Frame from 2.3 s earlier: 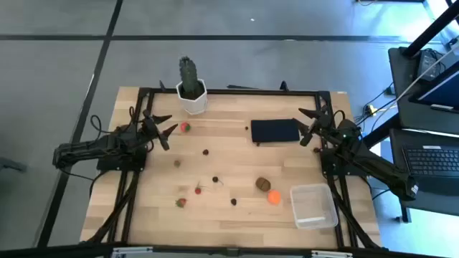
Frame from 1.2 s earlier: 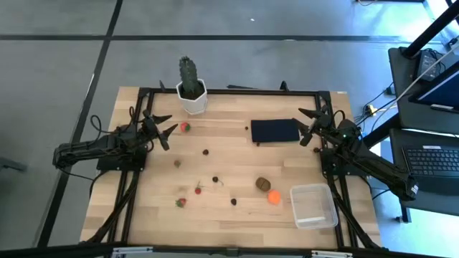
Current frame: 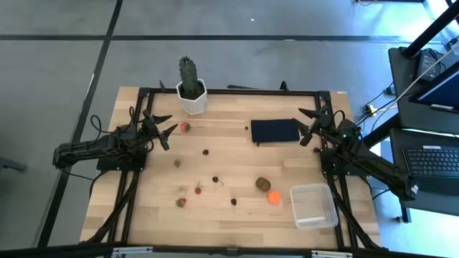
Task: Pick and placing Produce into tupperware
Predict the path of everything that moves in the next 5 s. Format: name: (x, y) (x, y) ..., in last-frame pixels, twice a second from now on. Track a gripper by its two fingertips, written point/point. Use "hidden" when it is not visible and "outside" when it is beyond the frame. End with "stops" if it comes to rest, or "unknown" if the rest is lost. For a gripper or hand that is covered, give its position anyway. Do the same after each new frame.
robot's right gripper: (293, 118)/(298, 109) (292, 118)/(298, 109) (293, 118)/(298, 109) (293, 118)/(298, 110) (292, 119)/(299, 108) (292, 119)/(298, 109) (297, 111)/(305, 101) (297, 110)/(309, 103) (300, 126)/(316, 122) (310, 148)/(324, 140) (313, 156)/(323, 146)

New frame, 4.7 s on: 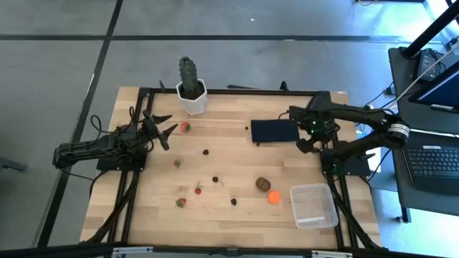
robot's right gripper: (312, 153)/(325, 145) (315, 157)/(325, 145) (311, 155)/(319, 143) (311, 156)/(318, 143) (311, 157)/(317, 143) (308, 156)/(314, 143) (304, 154)/(309, 141) (316, 154)/(320, 140) (315, 154)/(318, 141) (315, 156)/(318, 144) (314, 158)/(317, 146)

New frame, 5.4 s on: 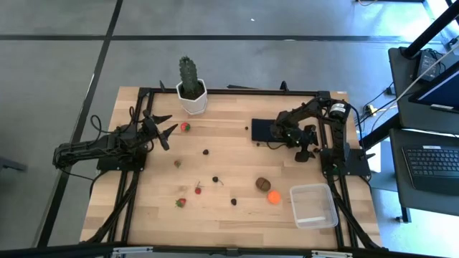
dark blackberry: (316, 150) (316, 150) (316, 151) (316, 151) (316, 153) (314, 158) (313, 164) (312, 163) (314, 165) hidden hidden
robot's right gripper: (314, 159)/(318, 147) (315, 157)/(317, 150) (315, 156)/(316, 151) (315, 156)/(316, 151) (315, 156)/(316, 151) (311, 161)/(315, 157) (308, 164)/(311, 161) (302, 161)/(304, 159) (284, 154)/(289, 146) (282, 154)/(292, 143) (304, 157)/(315, 148)

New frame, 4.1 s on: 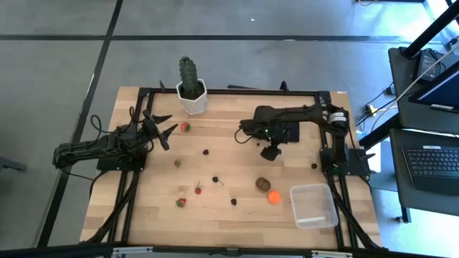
robot's right gripper: (281, 155)/(286, 145) (284, 150)/(295, 141) (307, 161)/(318, 152) (305, 166)/(314, 157) (303, 165)/(314, 159) (306, 167)/(317, 161) (306, 168)/(318, 163) (307, 169)/(318, 163) (307, 170)/(318, 166) (306, 171)/(316, 168) (307, 173)/(313, 172)

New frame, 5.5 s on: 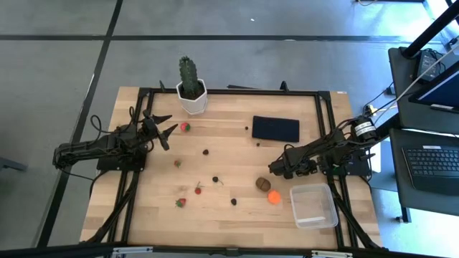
robot's right gripper: (308, 174)/(312, 173) (312, 174)/(313, 174) (306, 167)/(307, 167) (298, 176)/(298, 176) (315, 213)/(315, 213) (311, 216)/(311, 216) (308, 216)/(310, 215) (307, 216)/(311, 214) (305, 218)/(313, 215) (307, 216)/(319, 211) (305, 207)/(317, 199)

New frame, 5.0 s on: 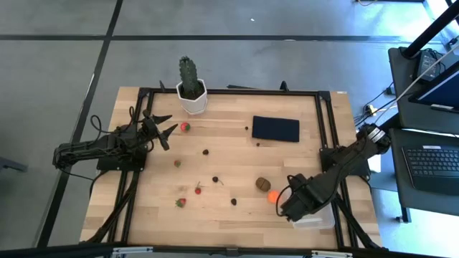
robot's right gripper: (305, 207)/(317, 199) (296, 198)/(307, 190) (286, 181)/(295, 171) (285, 176)/(297, 164) (264, 182)/(270, 168) (260, 185)/(266, 170) (260, 185)/(266, 170) (260, 184)/(266, 169) (259, 180)/(265, 166) (255, 175)/(262, 161) (253, 179)/(262, 163)

